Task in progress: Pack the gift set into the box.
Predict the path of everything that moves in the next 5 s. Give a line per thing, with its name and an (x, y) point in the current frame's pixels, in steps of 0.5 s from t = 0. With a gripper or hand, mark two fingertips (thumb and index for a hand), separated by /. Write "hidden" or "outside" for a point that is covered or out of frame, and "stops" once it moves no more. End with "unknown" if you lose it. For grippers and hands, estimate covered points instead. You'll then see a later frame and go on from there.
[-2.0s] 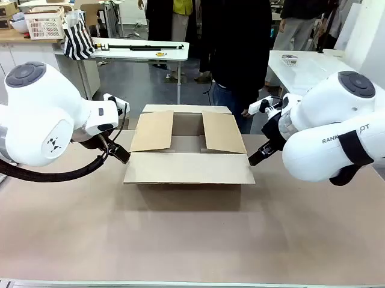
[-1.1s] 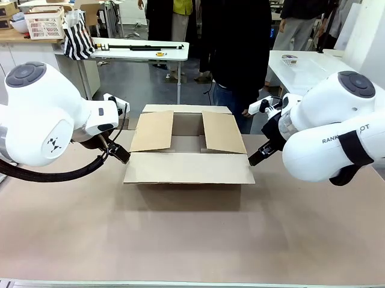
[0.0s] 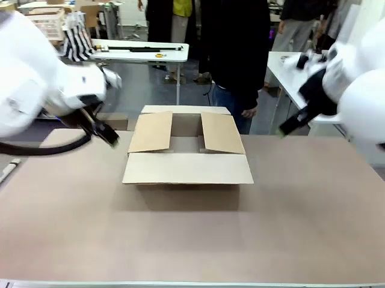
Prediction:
white plastic basket: (291, 62) (291, 62) (291, 62) (291, 62) (291, 62) hidden hidden (291, 62) (291, 62) (296, 67) (300, 70)
grey CAMPUS pencil case: hidden (330, 98) (330, 98) (330, 98) (330, 98) (330, 98) (332, 93) (319, 55) (303, 44) (306, 54) (306, 63)
hand on the left: outside outside outside outside outside outside outside (285, 32)/(289, 36) (287, 32)/(291, 36) (297, 40)/(297, 45) outside
hand on the right: (242, 114)/(246, 117) (243, 114)/(247, 117) (244, 114)/(247, 117) (245, 113)/(248, 116) (266, 100)/(265, 105) (311, 96)/(320, 100) (328, 90)/(326, 96) (316, 52)/(312, 58) (309, 40)/(308, 48) (312, 58)/(310, 66) (312, 66)/(311, 72)
robot's left gripper: (117, 148)/(94, 134) (114, 137)/(91, 122) (126, 120)/(116, 115) (41, 69)/(75, 90) (45, 73)/(78, 95) (76, 75)/(93, 95) (165, 76)/(142, 89) (172, 127)/(146, 125) (173, 125)/(146, 124) (182, 123)/(154, 124) (184, 129)/(160, 125)
robot's right gripper: (301, 123)/(278, 136) (313, 111)/(288, 125) (304, 125)/(294, 116) (348, 91)/(364, 53) (343, 101)/(355, 67) (347, 103)/(358, 68) stops

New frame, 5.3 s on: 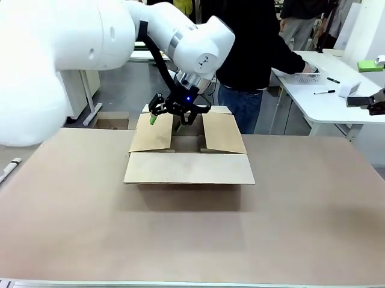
black and white pen: (325, 92) (325, 92) (325, 92) (325, 92) (318, 91) (312, 90) hidden hidden hidden hidden hidden
hand on the right: (312, 68)/(311, 73) (310, 65)/(309, 72) (306, 69)/(303, 75) (312, 85)/(315, 87) (313, 90)/(322, 89) (307, 88)/(316, 86) (309, 80)/(316, 79) (312, 73)/(316, 72) (309, 69)/(314, 71) (331, 65)/(332, 69) (335, 70)/(337, 72)
robot's left gripper: (177, 131)/(153, 123) (170, 137)/(148, 126) (169, 135)/(146, 124) (167, 125)/(144, 115) (150, 120)/(126, 110) (138, 117)/(111, 110) (131, 119)/(102, 118) (114, 121)/(86, 124) (112, 123)/(86, 126) stops
robot's right gripper: (347, 102)/(357, 68) (347, 102)/(357, 68) (347, 102)/(357, 68) (347, 102)/(357, 68) (347, 102)/(357, 68) (347, 102)/(357, 68) (347, 102)/(357, 68) (347, 102)/(357, 68) (347, 102)/(357, 68) (347, 102)/(358, 68) (275, 107)/(268, 82)

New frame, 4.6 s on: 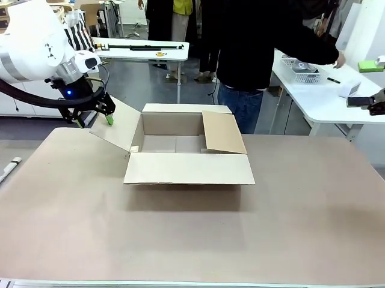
black and yellow highlighter: (334, 80) (333, 79) (333, 79) hidden (315, 71) hidden hidden hidden hidden hidden hidden
hand on the right: (337, 64)/(337, 68) (334, 71)/(338, 73) (333, 76)/(338, 76) outside outside outside outside (351, 84)/(359, 84) (342, 83)/(350, 91) outside outside
robot's right gripper: (345, 103)/(355, 68) (257, 110)/(244, 92) (243, 111)/(223, 108) (224, 116)/(198, 115) (225, 130)/(199, 137) (222, 130)/(196, 137) (221, 125)/(196, 133) (229, 127)/(206, 137) (246, 109)/(221, 119) (258, 108)/(232, 118) (261, 110)/(234, 119)

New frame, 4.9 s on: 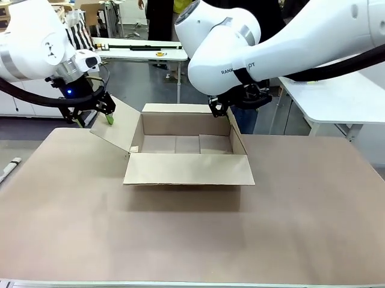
white plastic basket: (302, 71) (302, 71) (296, 74) (289, 77) (287, 78) (287, 78) (285, 77) (279, 77) (253, 77) (227, 76) (208, 90)
grey CAMPUS pencil case: hidden (304, 67) hidden hidden hidden hidden hidden hidden hidden (221, 76) (214, 90)
black and yellow highlighter: hidden hidden hidden hidden hidden hidden hidden hidden hidden (191, 81) (180, 94)
white digital clock: hidden hidden hidden hidden hidden hidden hidden hidden hidden (215, 68) (209, 80)
hand on the left: outside outside outside outside outside outside outside outside outside (184, 66)/(182, 74) (173, 79)/(169, 85)
hand on the right: outside outside outside (257, 91)/(250, 98) outside (263, 88)/(259, 92) outside outside outside (242, 66)/(247, 70) (239, 80)/(245, 84)
robot's right gripper: (257, 111)/(231, 120) (272, 111)/(245, 113) (284, 130)/(259, 123) stops

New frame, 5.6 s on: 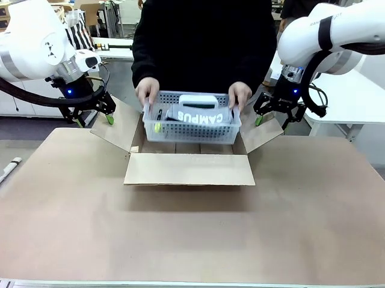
white plastic basket: (192, 118) (190, 130) (188, 142) stops
grey CAMPUS pencil case: (199, 118) (197, 132) (196, 146) stops
black and white pen: (166, 119) (165, 133) (165, 146) stops
black and yellow highlighter: (158, 121) (158, 134) (158, 146) stops
white digital clock: (199, 105) (196, 118) (194, 132) stops
hand on the left: (151, 104)/(143, 106) (151, 120)/(143, 123) (150, 137)/(143, 140) (181, 74)/(182, 79) outside outside outside outside outside outside outside
hand on the right: (231, 107)/(241, 110) (229, 121)/(237, 125) (227, 134)/(233, 139) (221, 75)/(222, 79) outside outside outside outside (239, 127)/(240, 131) (239, 127)/(241, 131) (238, 124)/(239, 128)
robot's left gripper: (111, 123)/(84, 125) (111, 123)/(84, 125) (111, 123)/(84, 125) (111, 123)/(84, 125) (111, 123)/(84, 125) (111, 123)/(84, 125) (111, 123)/(84, 125) (110, 115)/(83, 117) (88, 35)/(70, 50) (43, 41)/(47, 72) (57, 27)/(57, 57)
robot's right gripper: (282, 131)/(258, 124) (282, 131)/(258, 124) (282, 131)/(258, 124) (282, 131)/(258, 124) (282, 131)/(258, 124) (282, 131)/(258, 124) (282, 131)/(258, 124) (284, 126)/(259, 119) (322, 65)/(299, 38) (331, 94)/(327, 59) (331, 75)/(325, 38)

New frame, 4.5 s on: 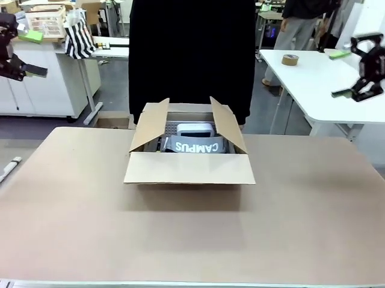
hand on the left: outside outside (146, 108)/(144, 113) (146, 112)/(149, 118) (144, 110)/(150, 119) (151, 115)/(145, 123) (136, 135)/(130, 154) (145, 125)/(147, 137) (162, 128)/(164, 139) (170, 140)/(166, 155) (167, 143)/(152, 158)
hand on the right: (239, 127)/(241, 131) (238, 124)/(239, 128) (237, 111)/(239, 118) (232, 115)/(229, 121) (234, 112)/(228, 121) (227, 117)/(233, 124) (201, 118)/(208, 128) (195, 118)/(202, 127) (190, 121)/(200, 132) (172, 116)/(178, 131) (167, 121)/(174, 132)
robot's left gripper: (43, 41)/(47, 72) (57, 27)/(57, 57) stops
robot's right gripper: (331, 94)/(327, 59) (331, 75)/(325, 38) (332, 78)/(325, 41) stops

